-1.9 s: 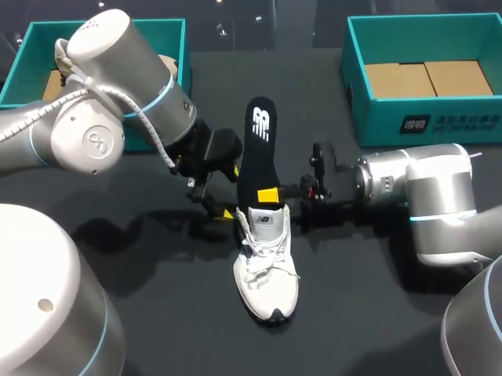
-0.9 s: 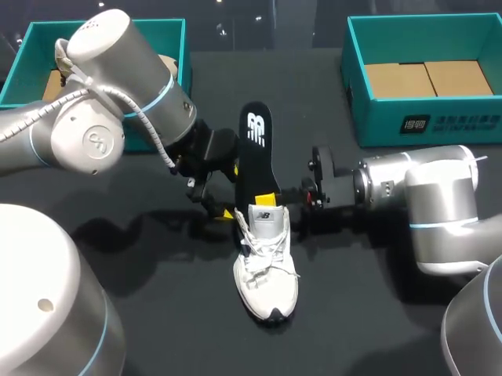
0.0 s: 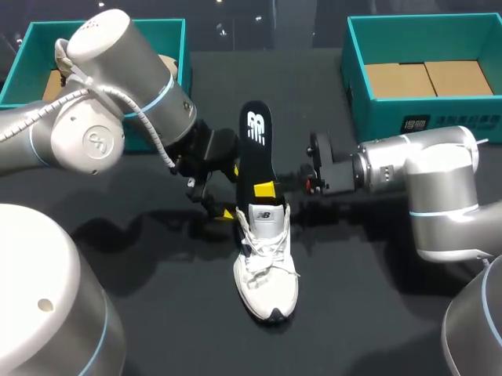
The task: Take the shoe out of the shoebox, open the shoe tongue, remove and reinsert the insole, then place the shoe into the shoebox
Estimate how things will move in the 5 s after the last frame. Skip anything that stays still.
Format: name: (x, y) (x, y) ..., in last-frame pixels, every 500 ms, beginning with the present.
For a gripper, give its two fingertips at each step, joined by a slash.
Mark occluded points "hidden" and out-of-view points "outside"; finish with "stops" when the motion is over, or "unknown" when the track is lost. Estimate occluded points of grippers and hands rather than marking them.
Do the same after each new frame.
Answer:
black insole with white logo: (257, 179) (257, 179) (258, 183) (259, 196) (260, 210) (261, 208) (262, 215) (263, 225) (264, 229) (264, 232) (264, 240)
robot's right gripper: (254, 193)/(253, 189) (253, 176)/(253, 172) (252, 173)/(252, 172) (255, 193)/(255, 192) (254, 205)/(254, 204) (252, 187)/(252, 184) (249, 179)/(249, 178) (254, 201)/(255, 200) (252, 190)/(253, 186) (254, 182)/(255, 181) (255, 199)/(256, 198)

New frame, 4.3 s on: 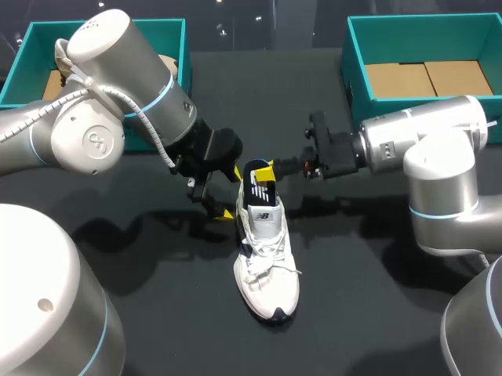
black insole with white logo: (264, 229) (264, 237) (264, 241) (264, 241) stops
robot's left gripper: (236, 185)/(229, 218) (236, 185)/(229, 218) (236, 185)/(229, 218) (236, 185)/(229, 218) (236, 185)/(229, 218) (225, 184)/(215, 218) (189, 179)/(175, 213) (149, 162)/(124, 195) (144, 154)/(118, 185) stops
robot's right gripper: (255, 178)/(256, 175) (255, 196)/(256, 196) (255, 191)/(257, 186) (256, 186)/(256, 186) (257, 193)/(258, 190) (268, 188)/(271, 183) (295, 175)/(301, 172) (322, 163)/(327, 162) (329, 150)/(329, 150) (298, 158)/(298, 158) (275, 167)/(275, 167)

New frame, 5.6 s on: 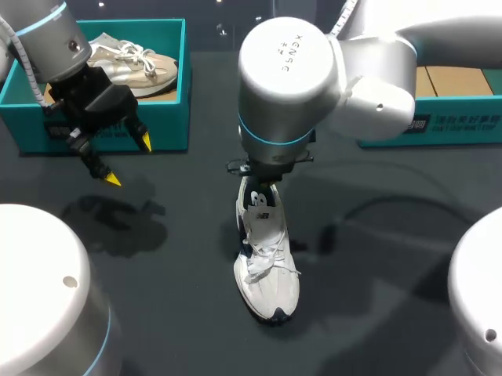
robot's right gripper: (265, 183)/(265, 183) (268, 195)/(268, 195) (271, 206)/(271, 206) (268, 203)/(268, 203) (266, 217)/(266, 217) (263, 209)/(263, 209) (266, 218)/(266, 218) (264, 208)/(264, 208) (260, 210)/(271, 207) (250, 213)/(271, 207) (239, 217)/(280, 207)

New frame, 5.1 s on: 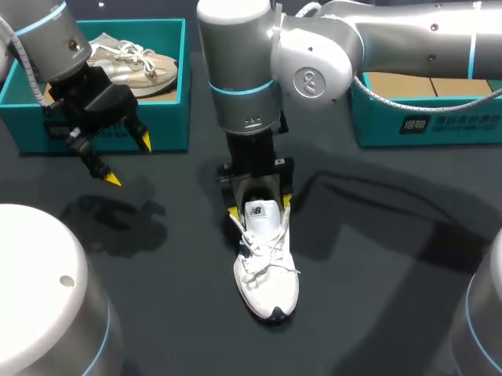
robot's right gripper: (238, 217)/(279, 207) (244, 221)/(280, 213) (241, 222)/(281, 214) (241, 224)/(282, 216) (242, 232)/(285, 227) (250, 250)/(294, 248) (268, 257)/(286, 256) (254, 230)/(267, 228) (251, 223)/(263, 222) (257, 217)/(270, 214) (252, 210)/(266, 206)

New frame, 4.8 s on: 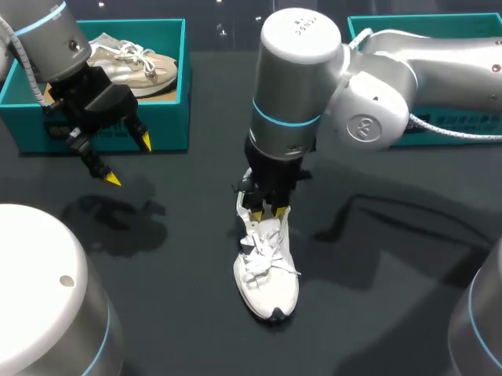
white sneaker: (266, 244) (266, 244) (266, 244) (266, 244) (266, 244) (266, 244) (266, 244) (266, 244) (266, 244) (269, 239) (273, 226)
robot's right gripper: (257, 218)/(270, 216) (248, 200)/(267, 189) (255, 196)/(277, 165) (268, 188)/(279, 153) (258, 189)/(261, 151) (257, 191)/(254, 155) (259, 193)/(253, 161) (258, 194)/(254, 169) (258, 196)/(254, 175) (257, 190)/(255, 182) (259, 176)/(259, 171)

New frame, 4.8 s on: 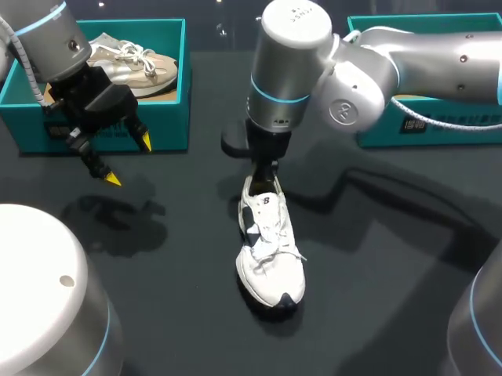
white sneaker: (269, 236) (278, 211) (289, 197) (303, 170) (352, 110) (372, 82) (388, 59) (404, 37) (430, 19) (456, 18) (477, 21)
robot's right gripper: (257, 186)/(256, 180) (268, 155)/(268, 150) (276, 139)/(276, 133) (299, 107)/(300, 101) (345, 51)/(344, 46) (358, 39)/(358, 33) outside outside outside outside outside

